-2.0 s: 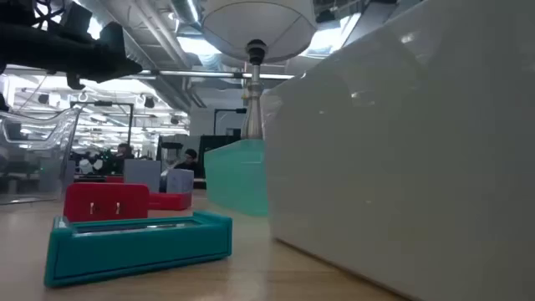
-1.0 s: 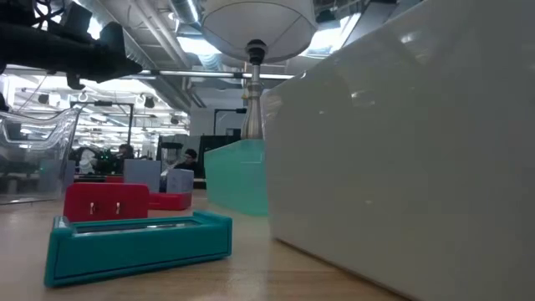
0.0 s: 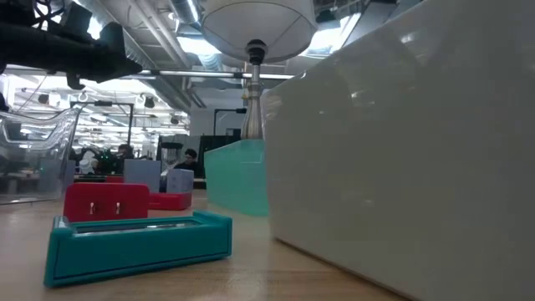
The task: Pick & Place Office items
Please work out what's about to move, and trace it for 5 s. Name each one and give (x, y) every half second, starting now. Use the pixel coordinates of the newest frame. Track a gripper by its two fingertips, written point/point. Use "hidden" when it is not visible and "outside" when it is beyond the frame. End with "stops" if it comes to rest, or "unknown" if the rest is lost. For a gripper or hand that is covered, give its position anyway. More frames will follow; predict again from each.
robot's left gripper: (141, 69)/(142, 69) (141, 79)/(142, 79) (145, 100)/(145, 100) stops
robot's right gripper: (415, 69)/(413, 77) (413, 70)/(412, 77) (412, 70)/(411, 77) (411, 69)/(410, 76) (409, 68)/(409, 81) (412, 34)/(414, 58) (387, 59)/(403, 74) (361, 78)/(383, 90) (368, 113)/(393, 121) (365, 146)/(390, 150) (367, 160)/(392, 162)

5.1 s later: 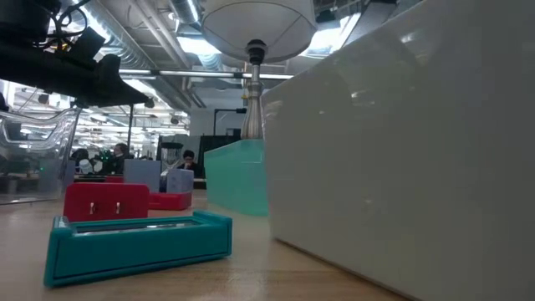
robot's right gripper: (368, 160)/(392, 162) (373, 160)/(388, 160) (339, 109)/(351, 114) (314, 78)/(323, 90) (314, 130)/(325, 135) (316, 143)/(328, 145) (315, 150)/(327, 152) (314, 135)/(327, 139) (368, 101)/(380, 102) (391, 126)/(405, 126) (385, 134)/(403, 134)

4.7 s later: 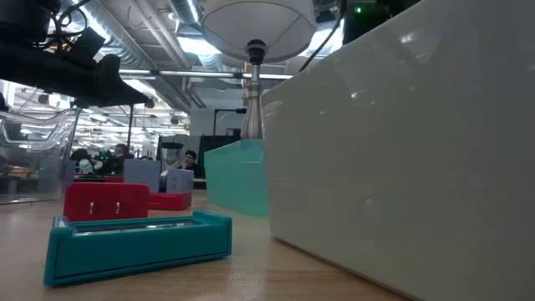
robot's right gripper: (389, 133)/(404, 133) (382, 135)/(400, 134) (389, 153)/(406, 151) (394, 153)/(403, 151) (376, 103)/(386, 104) (370, 77)/(380, 84) (366, 127)/(377, 128) (364, 143)/(375, 142) (358, 129)/(370, 127) (415, 85)/(412, 86) (479, 111)/(461, 103)

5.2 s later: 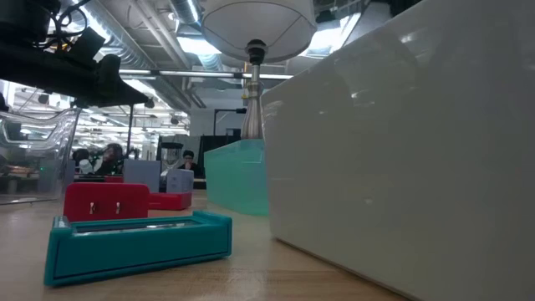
robot's right gripper: (499, 124)/(485, 114) (462, 120)/(482, 113) (444, 120)/(480, 117) (476, 128)/(522, 121) (493, 155)/outside (510, 160)/outside (500, 159)/outside (505, 158)/outside (488, 144)/(518, 141) (376, 68)/(395, 73) (312, 85)/(325, 86)

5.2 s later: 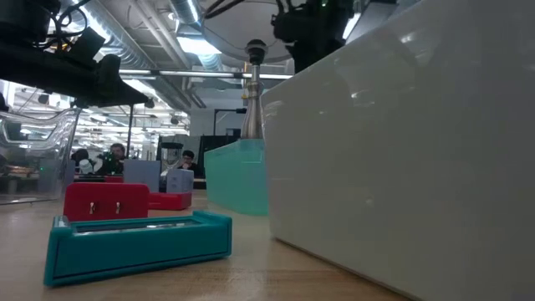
robot's right gripper: (299, 96)/(310, 98) (296, 130)/(302, 127) (293, 141)/(298, 138) (294, 149)/(299, 145) (291, 141)/(298, 135) (311, 77)/(328, 79) (433, 52)/(467, 55) outside outside outside outside

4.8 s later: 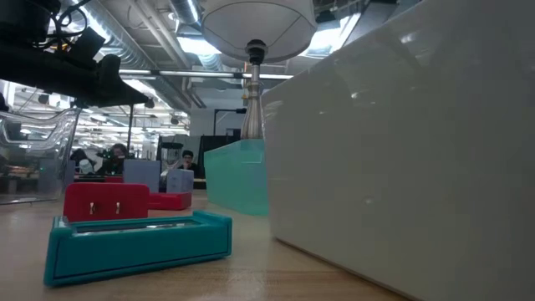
robot's right gripper: outside outside (527, 4)/outside (377, 44)/(398, 53) (328, 88)/(344, 95) (327, 122)/(342, 125) (326, 139)/(340, 139) (326, 139)/(342, 140) (324, 98)/(341, 99) (318, 5)/(328, 11) outside

